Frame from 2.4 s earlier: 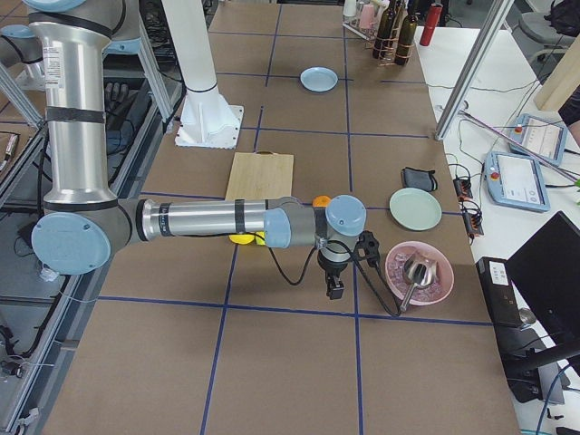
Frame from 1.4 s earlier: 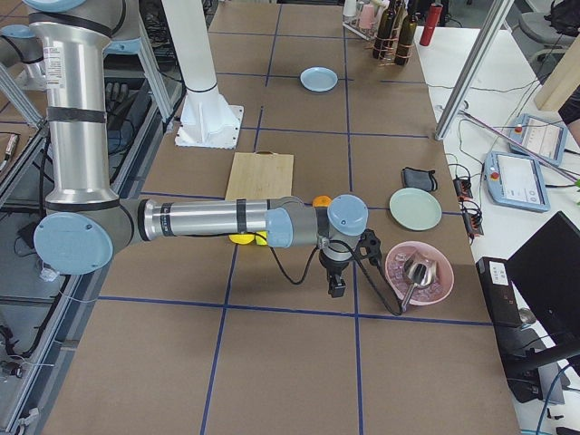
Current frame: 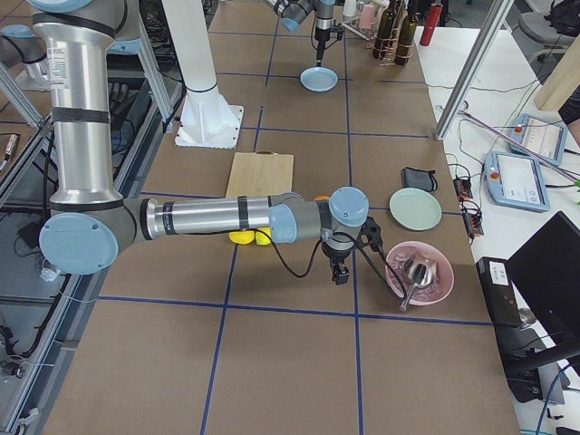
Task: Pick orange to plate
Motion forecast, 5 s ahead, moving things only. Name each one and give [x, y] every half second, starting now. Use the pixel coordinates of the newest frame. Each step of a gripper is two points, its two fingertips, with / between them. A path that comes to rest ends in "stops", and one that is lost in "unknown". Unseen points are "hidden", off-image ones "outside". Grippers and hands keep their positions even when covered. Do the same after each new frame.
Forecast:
light blue plate: [319, 79] [320, 81] [321, 82] [322, 84] [317, 102] [312, 122] [310, 128] stops
robot's left gripper: [319, 60]/[317, 67] [318, 66]/[316, 71] [319, 70]/[318, 73] [321, 74]/[321, 74] [316, 94]/[316, 94] [308, 113]/[308, 113] [306, 117]/[307, 117] [317, 103]/[319, 105] [328, 86]/[329, 89] [333, 69]/[329, 74] [334, 67]/[329, 72]
robot's right gripper: [327, 249]/[335, 278] [326, 250]/[335, 278] [326, 250]/[335, 278] [326, 249]/[335, 277] [326, 247]/[335, 276] [326, 246]/[335, 274] [326, 245]/[335, 273] [326, 240]/[336, 267] [329, 214]/[335, 239] [330, 192]/[332, 213] [326, 190]/[327, 210]

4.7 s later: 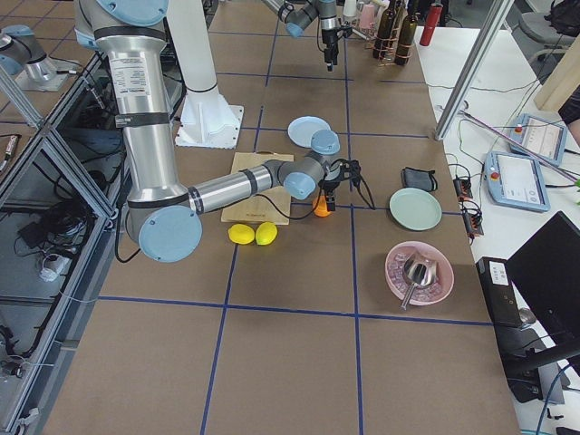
orange fruit: [323, 206] [323, 206] [323, 206] [323, 203] [325, 187] [327, 171] [317, 148] [306, 125] [307, 126] stops
robot's right gripper: [329, 189]/[331, 210] [325, 190]/[326, 211] [321, 195]/[322, 215] [318, 197]/[319, 217] [319, 198]/[320, 215] [323, 171]/[323, 186] [309, 128]/[307, 143] [303, 119]/[301, 132] [306, 124]/[304, 137] [307, 122]/[303, 138] [305, 114]/[301, 131]

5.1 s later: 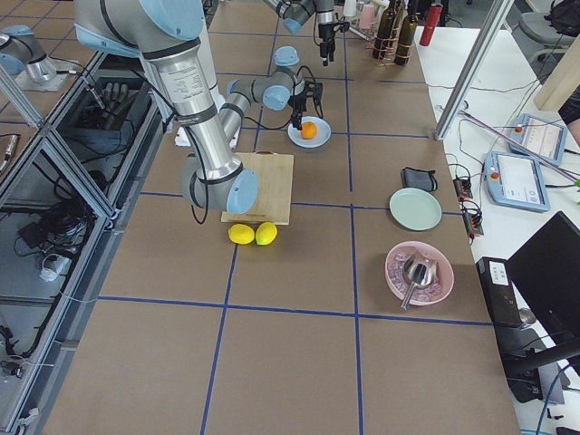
robot's left gripper: [330, 63]/[324, 67] [332, 46]/[325, 50] [336, 17]/[327, 22] outside outside outside outside outside outside stops
robot's right gripper: [304, 113]/[300, 130] [313, 141]/[312, 159] [331, 191]/[336, 214] [334, 241]/[345, 270] [334, 252]/[345, 281] [333, 247]/[344, 276] [331, 250]/[341, 279] [330, 253]/[339, 283] stops

